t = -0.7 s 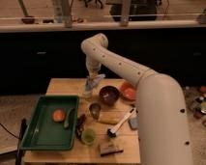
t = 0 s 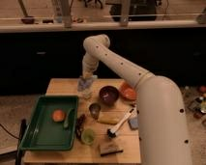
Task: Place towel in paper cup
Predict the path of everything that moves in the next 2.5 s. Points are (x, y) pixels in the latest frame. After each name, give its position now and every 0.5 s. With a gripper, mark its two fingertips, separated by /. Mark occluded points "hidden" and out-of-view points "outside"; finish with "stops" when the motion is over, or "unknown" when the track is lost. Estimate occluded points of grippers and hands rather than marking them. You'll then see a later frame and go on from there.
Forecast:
blue-gray towel: (86, 83) (85, 86) (85, 89) stops
robot's right gripper: (85, 80)/(84, 78) (83, 83)/(83, 81) (84, 86)/(83, 84) (85, 86)/(83, 85) (86, 86)/(85, 84) (86, 88)/(81, 81)

